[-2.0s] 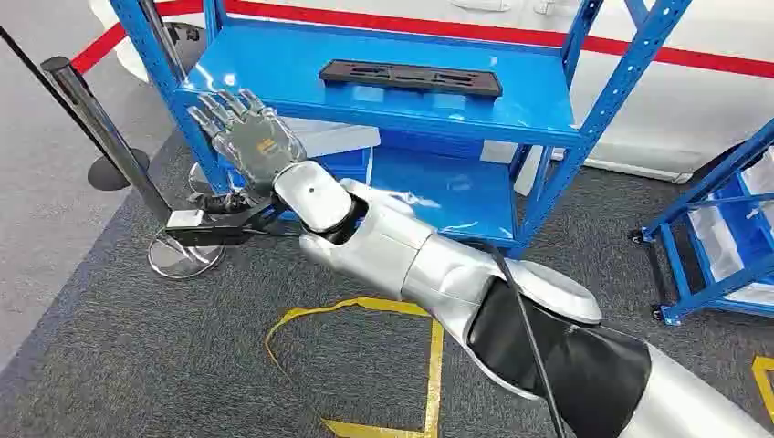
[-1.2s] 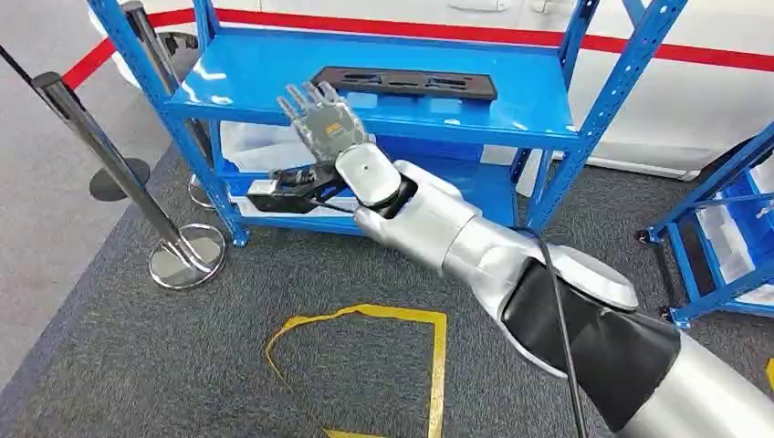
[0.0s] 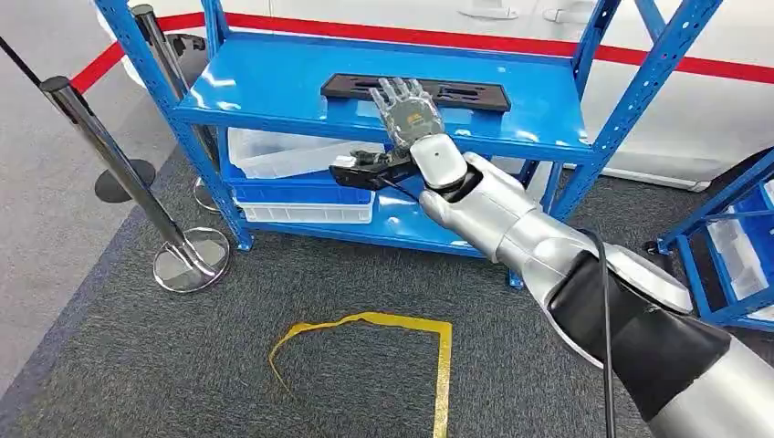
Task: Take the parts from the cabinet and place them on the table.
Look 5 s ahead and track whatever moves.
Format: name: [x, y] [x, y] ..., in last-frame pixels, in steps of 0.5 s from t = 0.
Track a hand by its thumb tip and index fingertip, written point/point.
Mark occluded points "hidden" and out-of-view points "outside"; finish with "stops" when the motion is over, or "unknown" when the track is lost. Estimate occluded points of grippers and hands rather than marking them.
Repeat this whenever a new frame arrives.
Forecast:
black license plate holder: [416, 92] [406, 94] [416, 105] [408, 111] [412, 120] [409, 123] [414, 133] [416, 142] [427, 153] [434, 163] [437, 173]
right robot hand: [388, 122]/[371, 90] [394, 126]/[380, 96] [389, 130]/[372, 102] [389, 132]/[372, 103] [393, 141]/[376, 114] [405, 145]/[391, 119] [403, 144]/[387, 116] [408, 151]/[391, 127] [406, 159]/[389, 136] [409, 169]/[392, 146] [416, 180]/[399, 157]

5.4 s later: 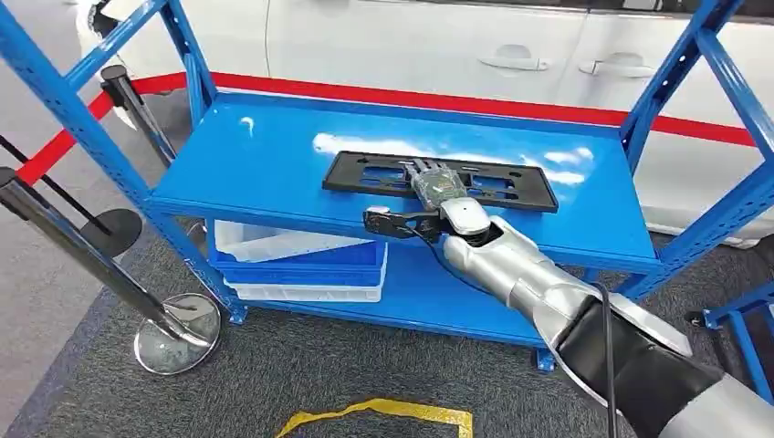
black license plate holder: [440, 180] [442, 186] [441, 188] [436, 183] [395, 157] [332, 120] [266, 81] [200, 42] [189, 52] [179, 63] [169, 77]
right robot hand: [421, 189]/[405, 166] [429, 183]/[413, 155] [437, 182]/[422, 150] [441, 186]/[430, 166] [407, 167]/[393, 148] [351, 137]/[329, 109] [292, 105]/[261, 67] [233, 73]/[193, 24] [216, 89]/[169, 40] [200, 106]/[147, 58] [189, 125]/[134, 82]

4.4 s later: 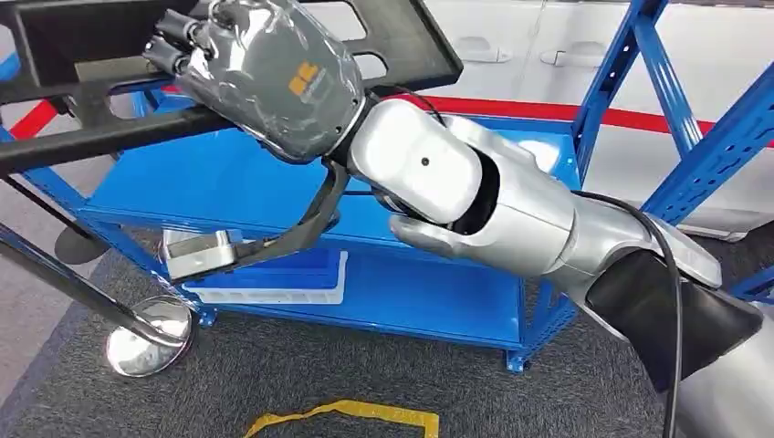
black license plate holder: [181, 60] [171, 74] [162, 88] [158, 100] [164, 106] [173, 116] [178, 121] [178, 120] [180, 121] [185, 112] [213, 84]
right robot hand: [202, 103]/[150, 53] [191, 121]/[137, 77] [180, 138]/[122, 100] [171, 149]/[111, 116] [179, 152]/[123, 119] [191, 159]/[135, 128] [197, 163]/[142, 132] [196, 162]/[140, 133] [200, 165]/[145, 136] [212, 147]/[163, 117] [247, 109]/[207, 85]

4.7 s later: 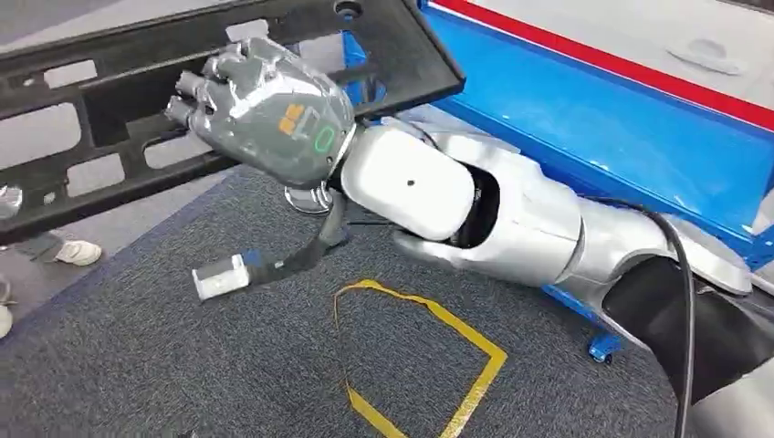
black license plate holder: [187, 109] [229, 67] [271, 25] [295, 0] [293, 2] [293, 3] [298, 7] [289, 10] [288, 16] [289, 17] [300, 16]
right robot hand: [216, 140]/[171, 110] [268, 89]/[231, 68] [320, 37]/[292, 25] [348, 8]/[325, 0] [341, 11]/[316, 0] [333, 15]/[306, 0] [320, 18]/[292, 0] [308, 21]/[279, 0] [302, 27]/[272, 4] [302, 28]/[273, 6] [314, 27]/[285, 5]

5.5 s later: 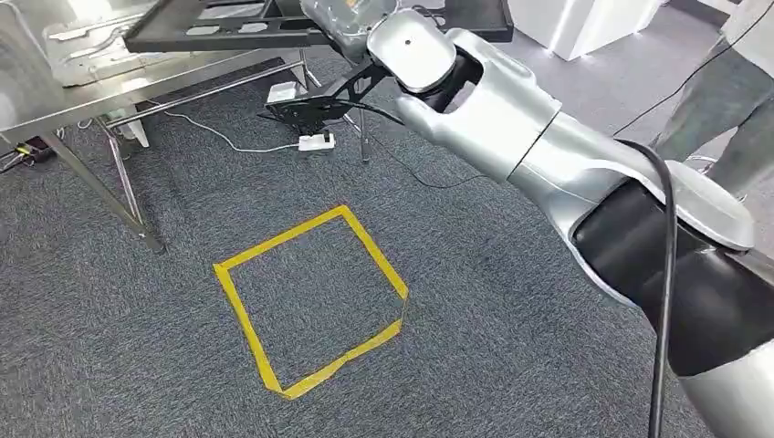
black license plate holder: [319, 17] [316, 23] [296, 30] [294, 31] [299, 33] [306, 22] [350, 28] [351, 36] [353, 40] [354, 43] [357, 46]
right robot hand: [333, 28]/[304, 5] [328, 35]/[299, 12] [311, 41]/[282, 17] [308, 42]/[279, 18] [311, 45]/[282, 22] [317, 36]/[288, 12] [356, 42]/[330, 21] [357, 53]/[330, 30] [359, 56]/[333, 34] [360, 60]/[335, 37] [364, 63]/[338, 40]

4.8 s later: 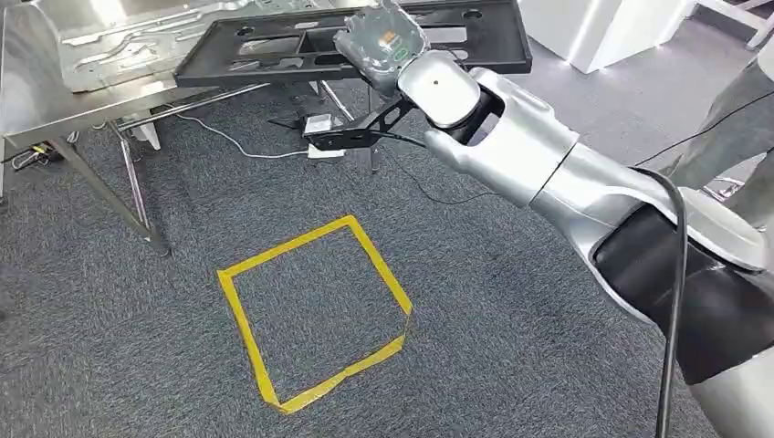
black license plate holder: [356, 45] [360, 47] [363, 47] [368, 45] [364, 47] [357, 50] [351, 52] [354, 53] [356, 54] [357, 56] [353, 62]
right robot hand: [362, 62]/[336, 39] [367, 65]/[342, 42] [371, 65]/[346, 42] [373, 64]/[347, 40] [369, 69]/[343, 47] [362, 70]/[337, 47] [357, 70]/[332, 47] [360, 72]/[334, 49] [362, 74]/[337, 51] [363, 76]/[338, 53] [358, 82]/[333, 60]

